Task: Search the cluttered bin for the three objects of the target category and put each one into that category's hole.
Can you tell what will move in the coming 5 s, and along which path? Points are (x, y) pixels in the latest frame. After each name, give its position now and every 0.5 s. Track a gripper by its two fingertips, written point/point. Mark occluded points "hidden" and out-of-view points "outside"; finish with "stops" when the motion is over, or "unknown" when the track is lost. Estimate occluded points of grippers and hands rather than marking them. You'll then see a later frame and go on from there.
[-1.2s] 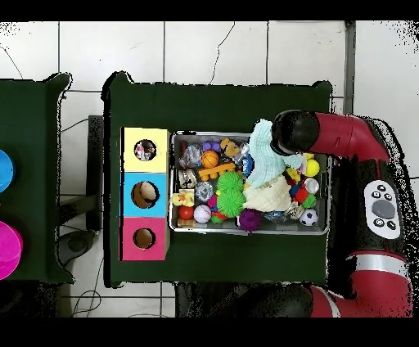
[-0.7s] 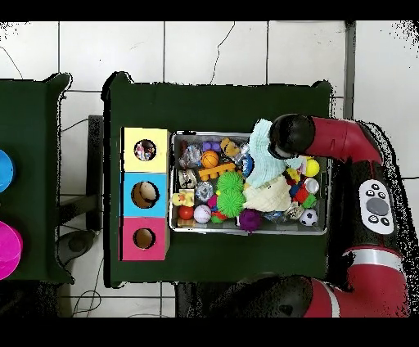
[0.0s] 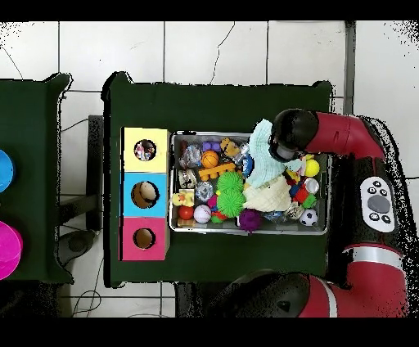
pink and white wrapped snack: (301, 162) (301, 162) (300, 162) (300, 162) (300, 162) (299, 161) (297, 153) hidden (283, 132) (268, 129) (243, 126)
gripper: (283, 144)/(294, 149) (292, 139)/(304, 144) (293, 144)/(304, 148) (292, 143)/(304, 148) (299, 145)/(299, 145) (298, 146)/(298, 146) (299, 140)/(299, 140) (306, 121)/(306, 121) (302, 107)/(302, 107) (275, 101)/(275, 101) (243, 100)/(243, 100)

